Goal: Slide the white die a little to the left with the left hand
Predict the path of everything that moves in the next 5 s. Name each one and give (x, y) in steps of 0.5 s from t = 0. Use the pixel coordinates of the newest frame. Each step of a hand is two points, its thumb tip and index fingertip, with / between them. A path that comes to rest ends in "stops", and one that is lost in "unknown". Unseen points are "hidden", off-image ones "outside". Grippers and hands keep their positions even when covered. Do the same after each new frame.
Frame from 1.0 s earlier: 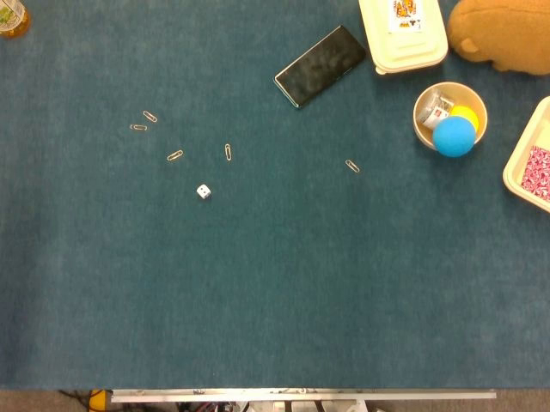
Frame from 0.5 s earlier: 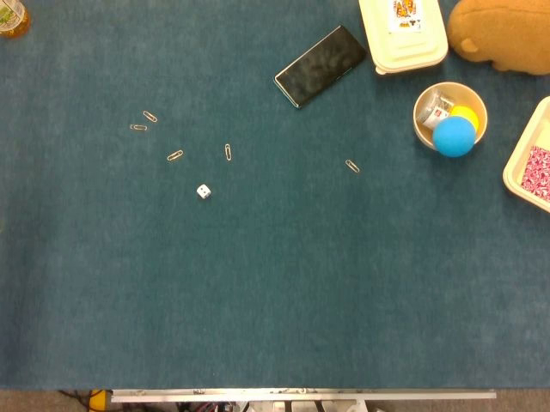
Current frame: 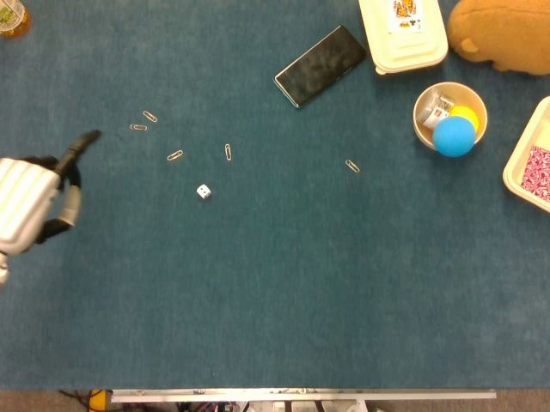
white die: (204, 191) (204, 191) (204, 191) (204, 191) (202, 190) (196, 186) (191, 184) (191, 184) (187, 183) (176, 181) (169, 181)
five-fingered robot hand: (70, 165)/(100, 132) (132, 206)/(179, 189) (172, 220)/(215, 207) (184, 215)/(223, 203) (180, 208)/(217, 196) (166, 202)/(203, 188) (164, 199)/(200, 184) (172, 202)/(208, 187) (165, 200)/(200, 185) (148, 196)/(183, 180) (132, 185)/(168, 167)

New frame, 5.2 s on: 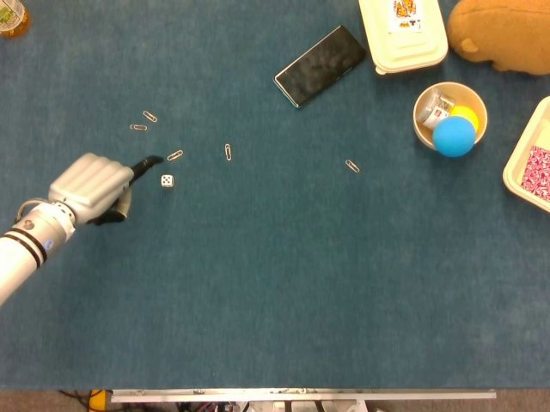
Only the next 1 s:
five-fingered robot hand: (125, 179)/(162, 160) (67, 139)/(93, 107) outside

